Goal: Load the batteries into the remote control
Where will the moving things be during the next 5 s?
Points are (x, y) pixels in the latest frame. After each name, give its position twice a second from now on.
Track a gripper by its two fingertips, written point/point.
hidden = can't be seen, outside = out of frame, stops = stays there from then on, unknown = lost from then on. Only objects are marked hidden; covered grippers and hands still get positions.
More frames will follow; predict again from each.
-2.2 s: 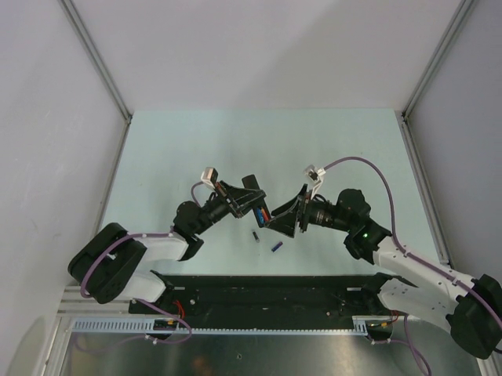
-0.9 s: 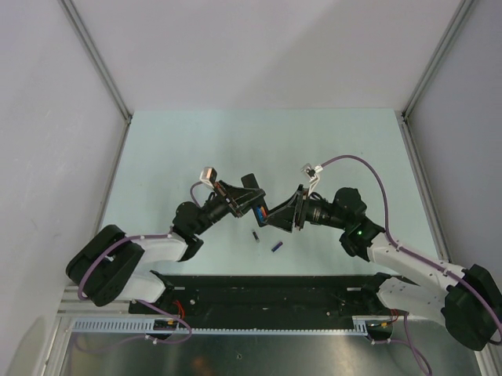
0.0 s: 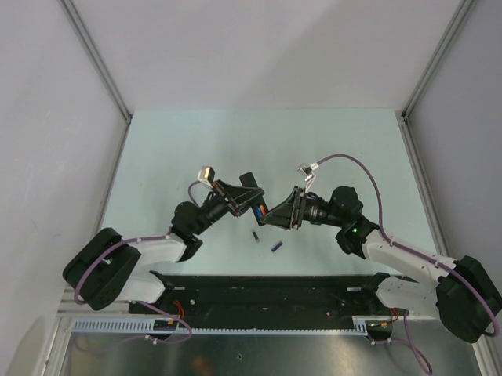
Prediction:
black remote control: (255, 199) (256, 201) (257, 207) (253, 213) (247, 219) (243, 227) (242, 227) (242, 226) (243, 226) (246, 222) (250, 217)
robot's left gripper: (263, 190)/(263, 190) (264, 193)/(264, 193) (265, 198)/(265, 198) (263, 205)/(263, 204) (251, 214)/(251, 213) (249, 218)/(249, 217) (249, 218)/(249, 217) (249, 218)/(248, 217) (249, 218)/(249, 217) (249, 218)/(249, 218) (257, 205)/(257, 204)
robot's right gripper: (261, 217)/(262, 215) (263, 210)/(264, 209) (264, 216)/(264, 216) (273, 204)/(281, 204) (307, 215)/(327, 219) (307, 221)/(326, 222) (306, 218)/(323, 219) (306, 216)/(320, 218) (310, 217)/(320, 218) (309, 218)/(319, 219) (299, 213)/(310, 212)

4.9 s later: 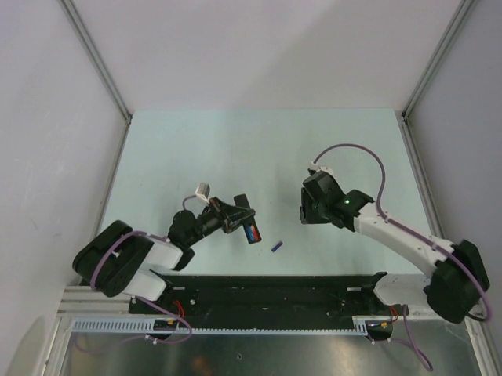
black remote control: (248, 219) (257, 215) (266, 214) stops
black battery cover: hidden hidden (277, 225) (275, 226) (273, 227) (272, 228) (272, 228) (272, 228) (274, 230) (290, 243) (304, 248)
robot's left gripper: (254, 211)/(254, 210) (266, 202)/(267, 201) (273, 207)/(274, 206) (273, 205)/(273, 205) (272, 207)/(273, 206) (273, 207)/(274, 206) (273, 207)/(274, 206) (273, 207)/(274, 206) (273, 207)/(274, 206) (273, 207)/(274, 206) (269, 205)/(269, 204)
robot's right gripper: (303, 217)/(313, 216) (288, 220)/(298, 217) (275, 231)/(285, 227) (270, 233)/(280, 229) (271, 231)/(281, 227) (271, 231)/(281, 227) (271, 231)/(281, 227) (270, 231)/(281, 227) (270, 231)/(281, 227) (269, 232)/(282, 226) (290, 218)/(304, 216)

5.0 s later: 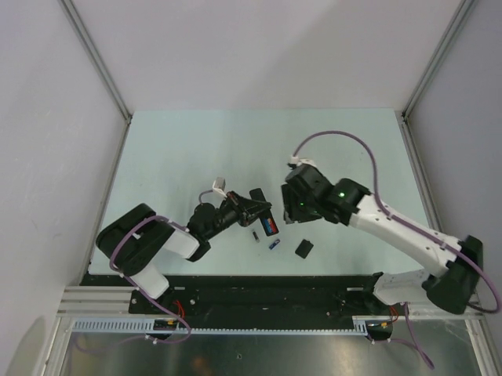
black remote control: (264, 212) (254, 221) (251, 223) (250, 224) (253, 224) (255, 224) (254, 226) (253, 227) (253, 227) (254, 224) (256, 219)
black battery cover: (304, 248) (304, 248) (302, 249) (301, 249) (302, 248) (302, 247) (302, 247) (300, 247) (300, 248) (301, 243) (305, 227)
robot's left gripper: (270, 204)/(270, 204) (259, 213)/(259, 212) (255, 215)/(255, 214) (255, 216)/(255, 215) (259, 217)/(260, 216) (261, 215)/(261, 214) (259, 218)/(259, 218) (258, 219)/(258, 218) (258, 219)/(258, 218) (258, 219)/(259, 218) (263, 211)/(263, 210)
robot's right gripper: (285, 217)/(300, 215) (297, 241)/(314, 244) (294, 244)/(309, 251) (300, 246)/(307, 249) (307, 245)/(309, 245) (300, 245)/(318, 246) (292, 246)/(309, 248) (292, 246)/(306, 247) (295, 248)/(305, 249) (299, 246)/(309, 247) (304, 229)/(313, 227)

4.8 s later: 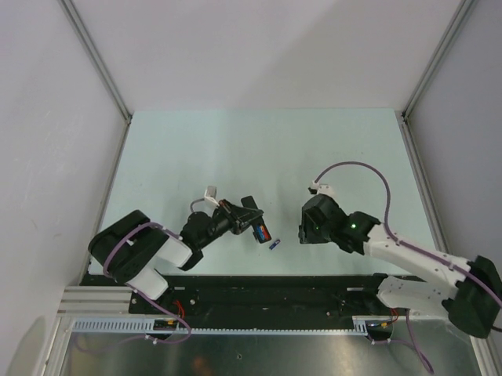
black remote control: (256, 219) (256, 218) (255, 219) (258, 211) (264, 212) (267, 216) (268, 219) stops
black battery cover: (303, 234) (308, 218) (297, 222) (282, 213) (278, 228) (280, 233) (281, 232) (278, 232) (276, 233) (275, 235) (275, 237)
robot's left gripper: (262, 212)/(262, 211) (261, 210)/(261, 209) (260, 211)/(261, 210) (263, 204)/(263, 203) (268, 201)/(269, 200) (275, 208)/(275, 207) (275, 211)/(275, 211) stops
robot's right gripper: (301, 235)/(311, 234) (305, 221)/(313, 216) (292, 228)/(300, 220) (276, 213)/(285, 208) (274, 232)/(282, 228) (277, 235)/(285, 231) (279, 234)/(288, 231) (275, 233)/(284, 230) (272, 234)/(281, 231) stops

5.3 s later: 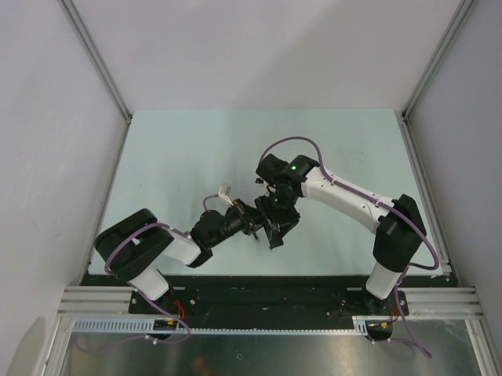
black battery cover: (275, 238) (275, 238) (275, 238) (275, 236) (275, 234) (274, 233) (271, 230) (267, 230) stops
robot's left gripper: (275, 215)/(276, 214) (276, 216)/(276, 215) (275, 215)/(275, 214) (274, 214)/(275, 214) (273, 212)/(273, 211) (272, 212)/(272, 211) (269, 207)/(269, 206) (265, 209)/(265, 208) (271, 209)/(271, 208) stops
robot's right gripper: (272, 237)/(281, 235) (274, 237)/(281, 235) (276, 235)/(280, 234) (277, 232)/(281, 231) (275, 227)/(281, 226) (273, 219)/(279, 218) (274, 212)/(282, 211) (273, 219)/(289, 220) (264, 220)/(274, 224) (260, 225)/(265, 228) (260, 229)/(262, 230)

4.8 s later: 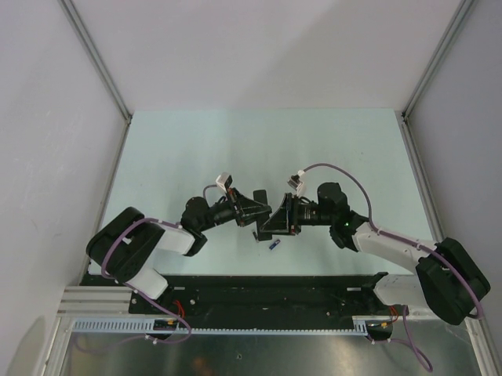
black remote control: (263, 215) (263, 216) (265, 218) (268, 219) (265, 222) (257, 195) (248, 176) (242, 188) (239, 195) stops
black battery cover: (264, 231) (264, 233) (267, 235) (271, 237) (268, 239) (262, 212) (251, 191) (241, 201) (236, 206) stops
robot's left gripper: (271, 208)/(270, 207) (271, 208)/(270, 207) (276, 216)/(276, 215) (277, 215)/(277, 214) (275, 219)/(275, 218) (261, 190)/(261, 190) (235, 174)/(237, 174) (236, 186)/(238, 187) (238, 190)/(246, 193) (230, 180)/(248, 184) (186, 192)/(212, 186)
robot's right gripper: (260, 229)/(263, 231) (260, 229)/(261, 230) (262, 235)/(263, 235) (266, 232)/(267, 233) (269, 226)/(270, 228) (284, 208)/(294, 210) (305, 215)/(324, 217) (308, 218)/(328, 219) (309, 219)/(329, 220) (311, 220)/(332, 221) (308, 214)/(328, 215)

